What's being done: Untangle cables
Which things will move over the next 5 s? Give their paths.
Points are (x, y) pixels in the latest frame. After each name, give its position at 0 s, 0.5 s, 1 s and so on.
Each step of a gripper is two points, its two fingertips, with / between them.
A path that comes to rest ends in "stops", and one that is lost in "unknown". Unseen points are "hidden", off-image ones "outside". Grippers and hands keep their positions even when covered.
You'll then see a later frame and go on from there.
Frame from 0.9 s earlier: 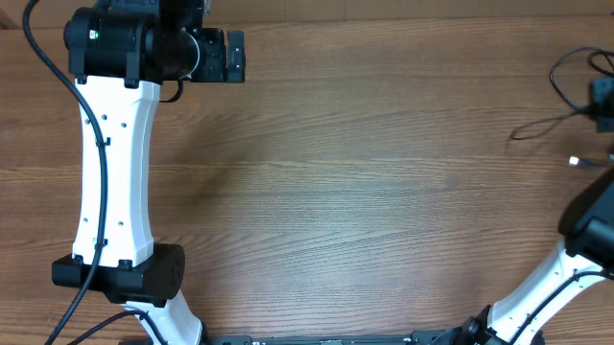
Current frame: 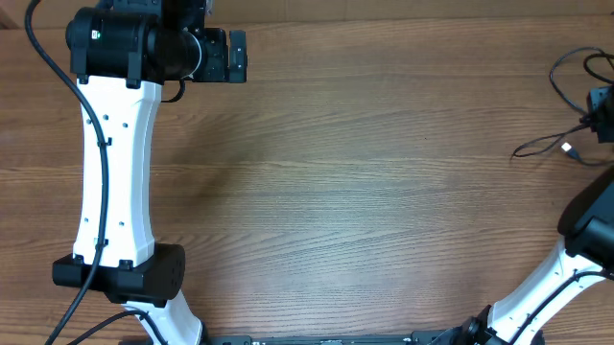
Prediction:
robot's left gripper: (190, 64)/(246, 62) (190, 63)/(246, 61) (190, 54)/(246, 52) (190, 54)/(246, 53) (190, 56)/(246, 57) (190, 55)/(246, 57) (190, 59)/(246, 62) (190, 51)/(246, 54) (190, 51)/(246, 54) (189, 59)/(246, 62) (179, 36)/(237, 45)
robot's right gripper: (603, 124)/(603, 124) (601, 115)/(608, 143) outside outside (588, 110)/outside (477, 175)/(529, 170) (453, 196)/(496, 190) (458, 194)/(503, 191) (455, 199)/(499, 197) stops

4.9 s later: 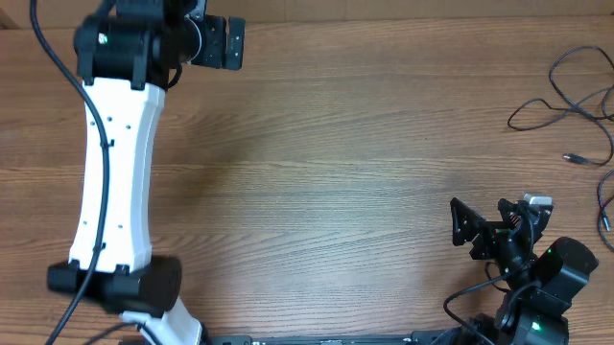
robot's left gripper: (182, 31)/(239, 39) (167, 127)/(226, 135) (166, 175)/(224, 182) (155, 194)/(211, 196) (151, 205)/(204, 199) (147, 207)/(199, 198) stops
robot's right gripper: (455, 200)/(498, 199) (455, 200)/(498, 200) (455, 200)/(498, 200) (455, 200)/(498, 200) (455, 200)/(498, 200) (455, 200)/(498, 200) (455, 200)/(498, 200) (436, 182)/(490, 162) (439, 191)/(497, 175) (434, 196)/(486, 185) (439, 195)/(491, 187)

